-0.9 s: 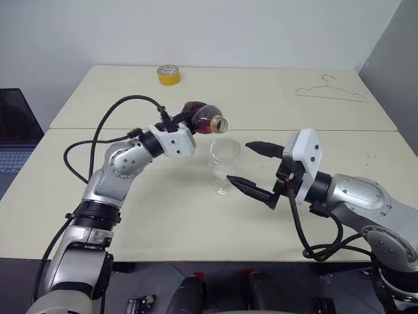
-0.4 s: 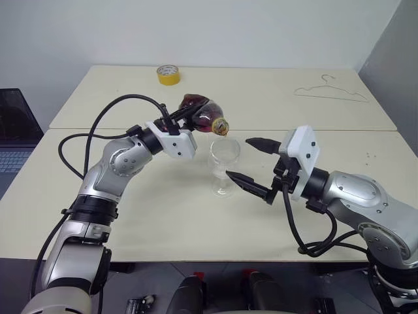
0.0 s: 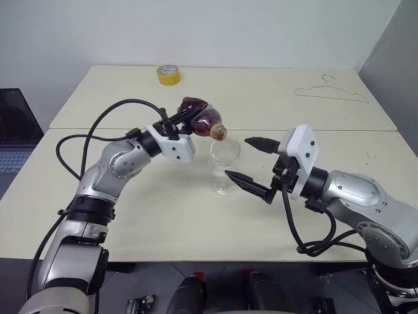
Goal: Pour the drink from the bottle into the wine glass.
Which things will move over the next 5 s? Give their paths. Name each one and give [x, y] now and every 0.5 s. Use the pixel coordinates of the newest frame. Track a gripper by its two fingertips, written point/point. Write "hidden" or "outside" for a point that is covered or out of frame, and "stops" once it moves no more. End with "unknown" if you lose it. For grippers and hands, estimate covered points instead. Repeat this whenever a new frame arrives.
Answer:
plastic cola bottle: [201, 117] [201, 118] [198, 114] [198, 112] [197, 113] [199, 112] [199, 111] [198, 111] [199, 114] [189, 115] [162, 127]
left gripper: [207, 105]/[202, 124] [207, 105]/[202, 124] [204, 103]/[199, 122] [202, 102]/[198, 120] [202, 102]/[197, 120] [204, 101]/[199, 119] [204, 100]/[199, 119] [203, 101]/[198, 119] [205, 102]/[200, 121] [185, 107]/[193, 122] [151, 126]/[170, 134]
right gripper: [244, 140]/[225, 171] [244, 139]/[224, 171] [243, 140]/[223, 171] [244, 146]/[226, 176] [249, 148]/[231, 179] [249, 147]/[232, 178] [248, 147]/[231, 178] [248, 147]/[231, 179] [246, 147]/[229, 179] [243, 144]/[226, 178] [237, 139]/[222, 177]

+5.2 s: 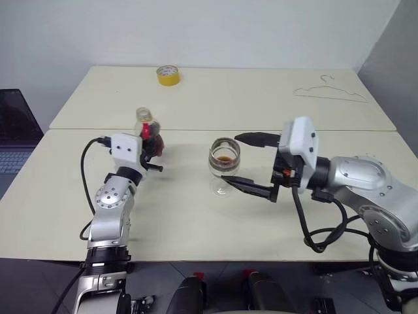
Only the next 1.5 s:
plastic cola bottle: [149, 135] [142, 141] [141, 144] [140, 147]
left gripper: [137, 137]/[159, 142] [128, 141]/[152, 147] [123, 143]/[150, 150] [119, 145]/[148, 152]

